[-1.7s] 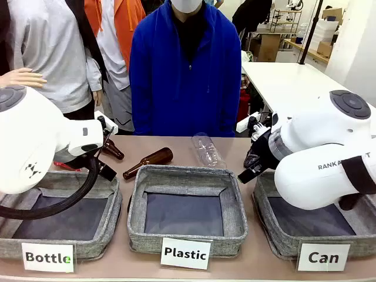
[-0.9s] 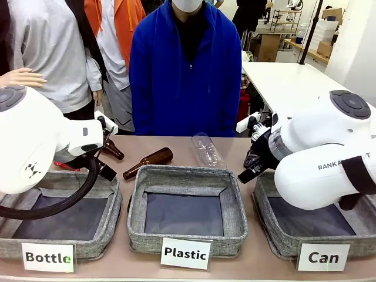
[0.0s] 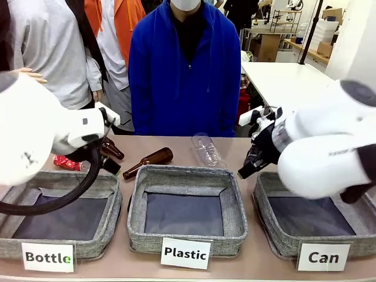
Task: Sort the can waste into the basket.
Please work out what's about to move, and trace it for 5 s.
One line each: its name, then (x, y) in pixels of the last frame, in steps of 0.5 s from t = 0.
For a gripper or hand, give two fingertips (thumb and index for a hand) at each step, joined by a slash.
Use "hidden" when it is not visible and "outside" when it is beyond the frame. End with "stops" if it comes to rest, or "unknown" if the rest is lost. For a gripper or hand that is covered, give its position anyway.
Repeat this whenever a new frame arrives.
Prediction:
small plastic bottle with pink label and blue cap: hidden hidden hidden (293, 147) (293, 147) (293, 147) (294, 143) (264, 151) (214, 169) (202, 203) (193, 213)
hand on the right: outside outside outside outside (226, 113)/(226, 120) (273, 117)/(288, 118) (287, 127)/(304, 129) (259, 141)/(274, 151) (209, 156)/(223, 179) (193, 183)/(209, 199) (190, 145)/(197, 155)
robot's left gripper: (117, 175)/(95, 162) (99, 135)/(86, 137) outside outside outside outside stops
robot's right gripper: (261, 164)/(240, 177) (310, 150)/(295, 143) outside outside outside (329, 147)/(318, 133) (367, 162)/(363, 145) outside outside (331, 154)/(325, 147) (303, 158)/(295, 157)

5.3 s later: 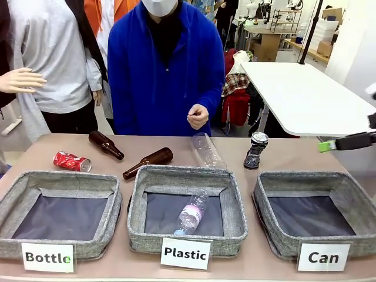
small plastic bottle with pink label and blue cap: (192, 214) (197, 215) (201, 216) (204, 216) (205, 216) (203, 216) (206, 217) (207, 219) (208, 220) stops
large clear plastic bottle: (209, 153) (209, 153) (209, 153) (207, 147) (204, 130) (172, 170) (167, 206) (170, 212) (175, 211) stops
hand on the right: (189, 114)/(190, 117) (190, 127)/(199, 133) (191, 141)/(208, 148) (191, 142)/(214, 150) (188, 126)/(215, 131) (168, 165)/(186, 172) (168, 185)/(174, 201) outside outside outside outside
robot's right gripper: (319, 150)/(310, 150) (328, 148)/(319, 154) (280, 150)/(274, 157) (273, 148)/(267, 155) (284, 149)/(281, 157) (336, 149)/(335, 156) (301, 142)/(297, 150) (278, 144)/(272, 154) (264, 152)/(259, 162) (257, 152)/(251, 159) (250, 152)/(247, 155)

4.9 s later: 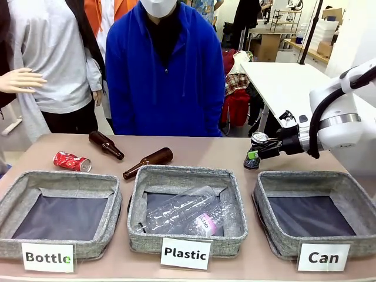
crushed black Pepsi can: (256, 151) (255, 150) (254, 150) (272, 145) (325, 167) (357, 185) (345, 190) (329, 216) (320, 228) stops
brown glass bottle: (150, 162) (150, 162) (150, 162) (150, 162) (150, 162) (147, 153) (115, 150) (79, 185) (72, 207) (68, 214) (67, 217)
hand on the left: outside outside outside (154, 125)/(150, 130) (160, 141)/(160, 149) (162, 142)/(164, 154) (134, 138)/(134, 152) (97, 176)/(92, 196) (100, 169)/(92, 185) (130, 122)/(125, 128) (142, 116)/(140, 120)
robot's right gripper: (251, 152)/(248, 155) (249, 153)/(247, 154) (250, 152)/(246, 155) (255, 141)/(253, 145) (334, 183)/(343, 190) (348, 190)/(354, 200) (343, 183)/(356, 204) (339, 186)/(351, 205) (338, 182)/(352, 203) (329, 181)/(341, 196) (311, 179)/(322, 169)

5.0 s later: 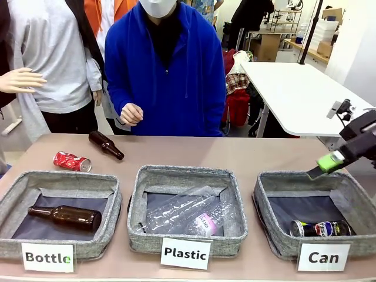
brown glass bottle: (67, 217) (67, 216) (67, 216) (67, 216) (67, 216) (67, 216) (67, 216) (64, 220) (60, 225) (58, 227) (58, 227)
brown glass bottle: (106, 145) (106, 145) (106, 145) (107, 145) (107, 132) (94, 155) (81, 189) (75, 200) (72, 206) stops
hand on the left: (142, 116)/(140, 120) (140, 114)/(138, 119) (125, 130)/(115, 135) (114, 139)/(102, 148) (110, 125)/(100, 138) (97, 147)/(88, 162) (85, 179)/(78, 199) (85, 179)/(77, 193) (143, 122)/(136, 123) outside outside
robot's left gripper: outside outside outside outside (9, 117)/outside (27, 125)/(3, 133) outside outside outside (16, 123)/outside (59, 144)/(38, 137)
robot's right gripper: (311, 179)/(322, 169) (312, 167)/(316, 141) (309, 172)/(311, 149) stops

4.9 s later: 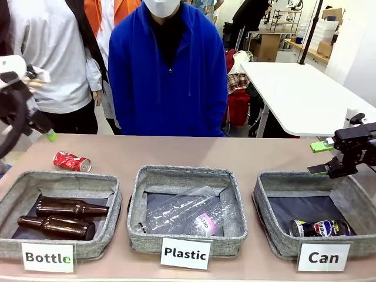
crushed red can: (72, 162) (72, 162) (72, 162) (72, 162) (72, 162) (72, 162) (72, 162) (72, 163) (69, 162) (68, 155) (58, 151)
robot's left gripper: (52, 138)/(30, 133) (66, 149)/(44, 144) (67, 149)/(47, 143) (71, 155)/(72, 137) (48, 167)/(68, 151) (53, 165)/(71, 150) (60, 171)/(77, 156) (70, 169)/(71, 168) (65, 170)/(72, 164) (66, 161)/(71, 155) (65, 133)/(66, 127)

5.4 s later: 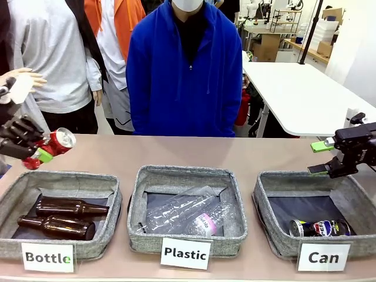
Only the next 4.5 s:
crushed red can: (49, 149) (75, 139) (164, 111) (262, 116) (306, 165) (310, 191) (297, 207) (291, 201) (298, 206) (298, 206)
robot's left gripper: (54, 157)/(58, 149) (52, 160)/(56, 152) (166, 115)/(168, 108) (262, 112)/(259, 108) (310, 180)/(304, 174) (315, 192)/(310, 185) (317, 200)/(309, 187) (315, 188)/(302, 169) (271, 164)/(254, 154) (170, 132)/(152, 143)
robot's right gripper: (310, 172)/(312, 149) (310, 172)/(312, 149) (350, 178)/(347, 156) outside outside outside outside outside outside (288, 152)/(290, 130)

